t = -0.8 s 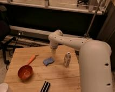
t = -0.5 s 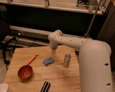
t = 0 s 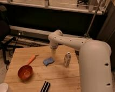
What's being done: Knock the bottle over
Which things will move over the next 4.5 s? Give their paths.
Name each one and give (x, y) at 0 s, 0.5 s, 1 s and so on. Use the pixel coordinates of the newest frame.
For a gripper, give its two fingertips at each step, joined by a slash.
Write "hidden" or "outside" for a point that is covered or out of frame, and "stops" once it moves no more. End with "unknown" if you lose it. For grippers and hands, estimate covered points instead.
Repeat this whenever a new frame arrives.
clear plastic bottle: (68, 60) (68, 60) (68, 60) (68, 60) (68, 60) (68, 60) (68, 60) (68, 60) (67, 60) (64, 58)
robot's right gripper: (52, 56)/(50, 46) (52, 56)/(50, 46) (52, 56)/(50, 46) (52, 56)/(50, 46) (52, 56)/(50, 46) (54, 55)/(51, 46) (65, 50)/(64, 41) (76, 53)/(76, 50) (75, 56)/(75, 56) (65, 53)/(65, 52)

